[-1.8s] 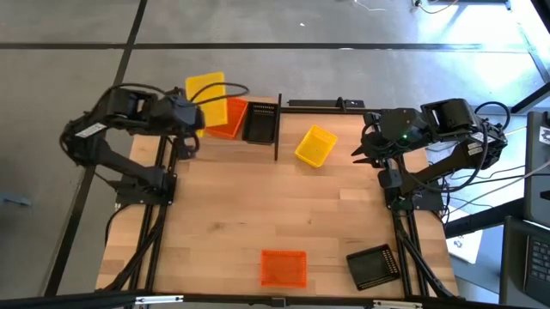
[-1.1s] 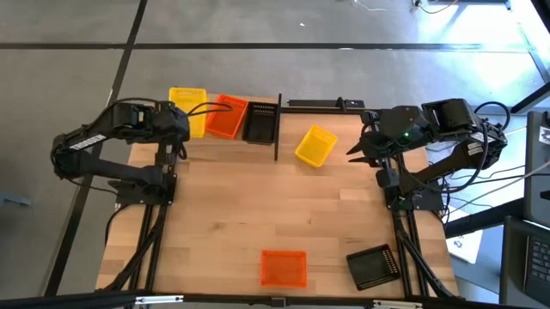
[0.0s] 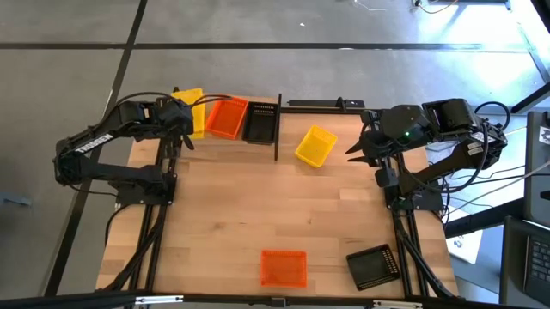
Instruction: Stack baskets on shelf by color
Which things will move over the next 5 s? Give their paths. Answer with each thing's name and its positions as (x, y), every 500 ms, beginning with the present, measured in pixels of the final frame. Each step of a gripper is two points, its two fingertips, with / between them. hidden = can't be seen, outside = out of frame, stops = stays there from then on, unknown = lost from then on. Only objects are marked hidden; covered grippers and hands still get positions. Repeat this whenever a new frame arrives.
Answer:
black plastic basket: (373, 267) (373, 267) (373, 267) (373, 267) (373, 267) (373, 267) (373, 264) (367, 260) (338, 236) (314, 169) (292, 124)
robot's left gripper: (180, 126)/(180, 129) (176, 115)/(177, 118) (211, 134)/(211, 137) (213, 143)/(213, 147) stops
robot's right gripper: (348, 161)/(346, 155) (348, 161)/(346, 155) (348, 172)/(347, 166) (360, 233)/(358, 228) (369, 250)/(367, 245) (372, 251)/(369, 247) (372, 248)/(370, 244) (367, 250)/(366, 249) (352, 248)/(352, 248) (325, 170)/(325, 170) (297, 128)/(297, 128)

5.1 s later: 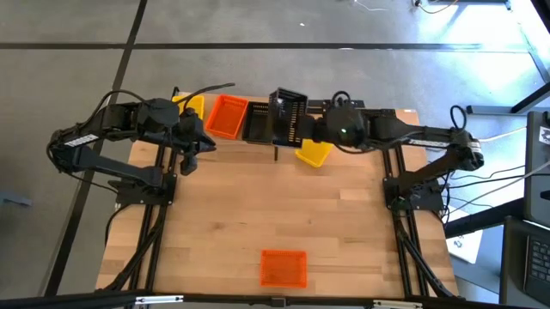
black plastic basket: (287, 118) (274, 113) (272, 114) (270, 115) (267, 117) (263, 119) (261, 123) stops
robot's right gripper: (294, 125)/(294, 125) (282, 120)/(282, 120) (276, 124)/(276, 124) (276, 122)/(277, 122) (277, 122)/(277, 122) (275, 123)/(278, 123) (276, 122)/(279, 121) (296, 154)/(297, 150) (322, 176)/(323, 172) (314, 170)/(315, 166) (314, 165)/(315, 162)

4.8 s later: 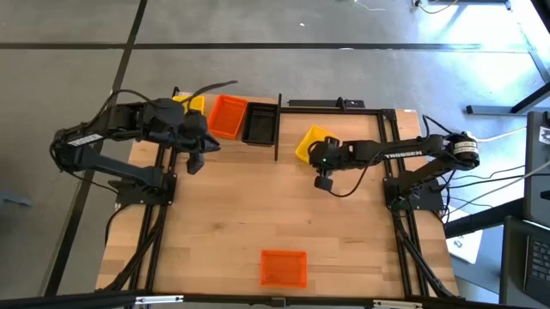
yellow plastic basket: (316, 146) (316, 146) (313, 145) (302, 168) (290, 200) (288, 203) stops
robot's left gripper: (220, 145)/(220, 148) (228, 147)/(228, 150) (229, 147)/(230, 150) (229, 148)/(230, 151) (229, 148)/(230, 151) (229, 148)/(230, 151) (227, 150)/(227, 153) (236, 178)/(235, 182) (256, 199)/(254, 202) (272, 208)/(270, 210) (275, 209)/(273, 212)
robot's right gripper: (315, 166)/(315, 163) (313, 165)/(314, 162) (313, 169)/(314, 166) (312, 177)/(312, 176) (309, 214)/(309, 213) (310, 217)/(309, 216) (304, 217)/(302, 212) (308, 209)/(306, 203) (331, 195)/(330, 188) (347, 187)/(345, 181) (349, 187)/(347, 180)

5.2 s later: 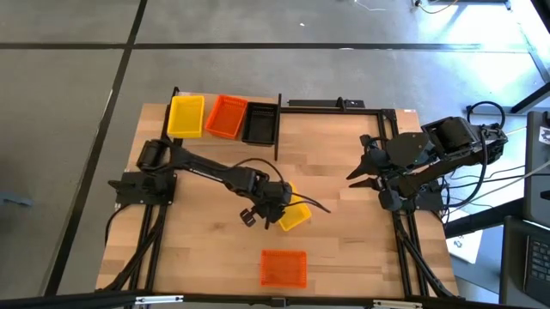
yellow plastic basket: (288, 205) (288, 205) (288, 204) (287, 189) (266, 134) (227, 107) (203, 97) (178, 103) (180, 105) (182, 106) (185, 110)
robot's left gripper: (275, 210)/(273, 212) (275, 211)/(273, 213) (268, 216)/(268, 216) (275, 200)/(275, 200) (260, 150)/(260, 150) (244, 109)/(244, 109) (215, 96)/(215, 96) (191, 103)/(191, 103) (193, 106)/(193, 106) (195, 107)/(195, 107) (196, 113)/(196, 113)
robot's right gripper: (349, 187)/(347, 180) (349, 187)/(347, 180) (349, 187)/(347, 180) (348, 187)/(346, 180) (347, 183)/(345, 176) (346, 181)/(344, 174) (346, 181)/(344, 174) (346, 180)/(344, 173) (344, 175)/(343, 168) stops

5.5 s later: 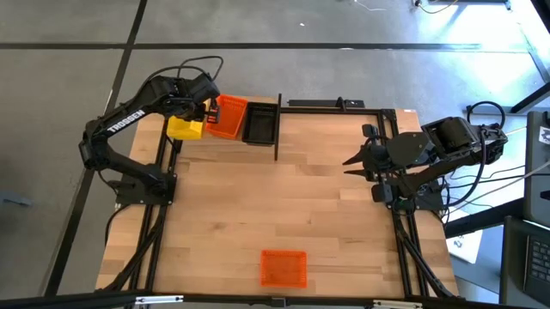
robot's left gripper: (195, 112)/(199, 113) (198, 115)/(199, 115) (194, 111)/(195, 112) (193, 113)/(194, 113) (195, 115)/(199, 116) (196, 116)/(196, 116) (196, 116)/(198, 116) (195, 115)/(199, 117) (214, 116)/(217, 120) (224, 136)/(226, 141) (218, 150)/(219, 154)
robot's right gripper: (344, 173)/(343, 166) (344, 172)/(343, 165) (344, 172)/(343, 165) (343, 169)/(343, 162) (343, 169)/(343, 162) (343, 169)/(343, 162) (343, 169)/(343, 162) (345, 169)/(344, 162) (333, 193)/(331, 186) (315, 228)/(313, 222) (296, 243)/(295, 237)

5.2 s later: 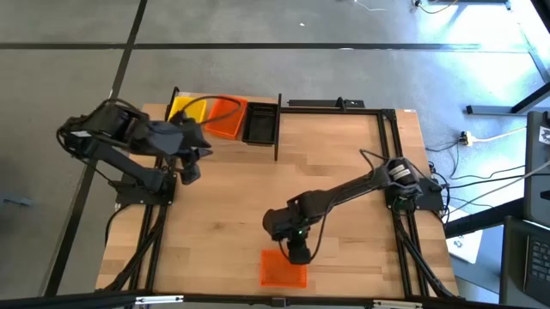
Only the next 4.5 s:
orange plastic basket: (284, 269) (284, 269) (284, 269) (275, 252) (270, 235) (272, 217) stops
robot's left gripper: (213, 148)/(214, 153) (205, 142)/(206, 146) (205, 142)/(206, 146) (205, 142)/(206, 147) (205, 142)/(206, 147) (205, 142)/(206, 147) (205, 142)/(206, 146) (208, 151)/(210, 155) (238, 178)/(240, 182) (253, 198)/(255, 201)
robot's right gripper: (293, 251)/(293, 246) (291, 255)/(291, 250) (289, 257)/(289, 252) (284, 248)/(284, 247) (264, 220)/(264, 220) (265, 204)/(265, 203) (267, 204)/(263, 200) (273, 200)/(270, 195) (294, 182)/(291, 176) (316, 171)/(313, 164)

